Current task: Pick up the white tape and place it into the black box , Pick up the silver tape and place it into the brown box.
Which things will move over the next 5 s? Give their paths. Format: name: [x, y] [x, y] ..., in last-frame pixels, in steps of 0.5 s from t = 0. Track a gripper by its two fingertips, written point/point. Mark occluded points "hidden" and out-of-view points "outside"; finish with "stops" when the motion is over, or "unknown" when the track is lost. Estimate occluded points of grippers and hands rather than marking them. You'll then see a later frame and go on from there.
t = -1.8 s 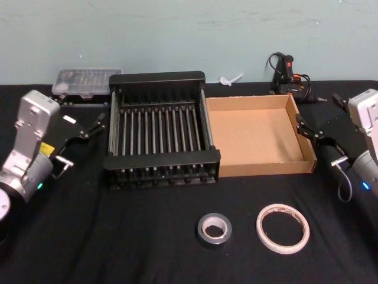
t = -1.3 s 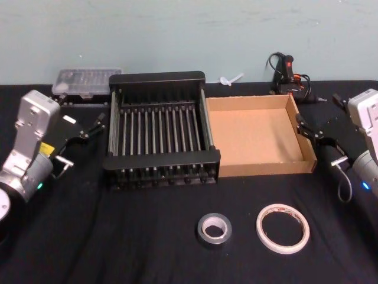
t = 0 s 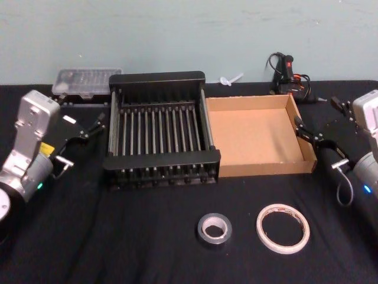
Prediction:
robot's right gripper: [299, 116]/[333, 100] [295, 129]/[329, 113] [298, 156]/[332, 138] [301, 194]/[333, 175] [297, 211]/[327, 193] [290, 223]/[319, 203] [290, 224]/[319, 205] [290, 224]/[319, 205] [289, 219]/[318, 200] [286, 221]/[314, 203] [286, 222]/[315, 204]

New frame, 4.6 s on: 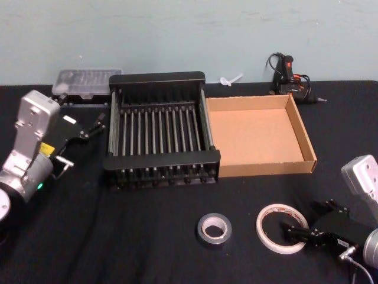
white tape roll: [283, 229] [283, 229] [283, 229] [283, 229] [286, 230] [287, 229] [287, 210] [284, 174] [272, 136] [249, 110] [220, 101]
robot's right gripper: [286, 222]/[314, 203] [286, 222]/[315, 204] [288, 221]/[313, 204] [294, 217]/[307, 209] [301, 214]/[304, 212] [301, 214]/[304, 212] [301, 197]/[304, 195] [299, 159]/[303, 157] [290, 119]/[293, 116] [269, 92]/[272, 90] [229, 79]/[232, 76]

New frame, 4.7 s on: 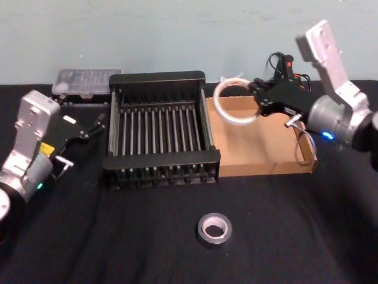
white tape roll: [237, 101] [208, 101] [179, 102] [173, 113] [175, 127] [176, 133] stops
robot's right gripper: [253, 85]/[256, 82] [216, 78]/[219, 75] [188, 82]/[191, 79] [184, 94]/[186, 92] [183, 94]/[187, 91] [176, 98]/[191, 86] [171, 102]/[196, 82] [187, 92]/[213, 73] [219, 94]/[248, 75] [251, 118]/[281, 100] [260, 158]/[289, 139]

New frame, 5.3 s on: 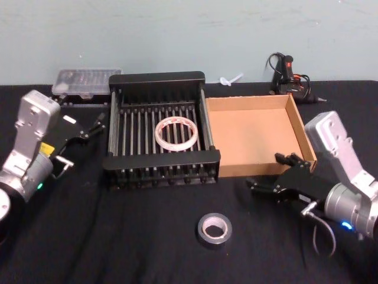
silver tape roll: [214, 230] [214, 230] [214, 230] [214, 230] [214, 230] [214, 230] [216, 227] [217, 223] [218, 221] [228, 205] [246, 169]
robot's right gripper: [250, 177]/[278, 157] [226, 198]/[251, 175] [215, 212]/[238, 186] [212, 220]/[235, 193] [211, 222]/[233, 195] [210, 223]/[233, 196] [213, 219]/[229, 199] [219, 213]/[225, 206] [221, 211]/[224, 206] [230, 193]/[234, 188] [251, 157]/[256, 153]

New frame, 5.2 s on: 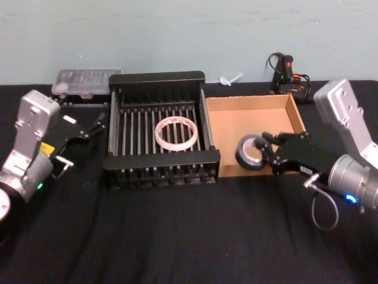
silver tape roll: [253, 153] [258, 118] [256, 106] [252, 111] [252, 119] [252, 125] stops
robot's right gripper: [260, 139]/[264, 135] [269, 101]/[275, 99] [263, 94]/[268, 92] [259, 106]/[265, 104] [259, 107]/[265, 105] [251, 109]/[271, 102] [247, 111]/[276, 101] [248, 103]/[278, 93] [267, 96]/[301, 84] [287, 114]/[323, 100] [288, 124]/[324, 111]

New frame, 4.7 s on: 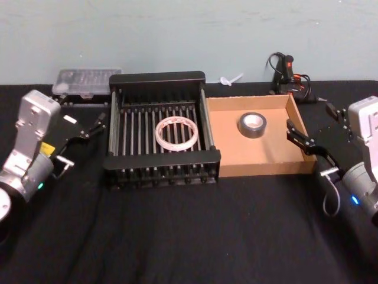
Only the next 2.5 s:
robot's right gripper: [291, 120]/[327, 107] [284, 126]/[319, 113] [275, 132]/[308, 119] stops

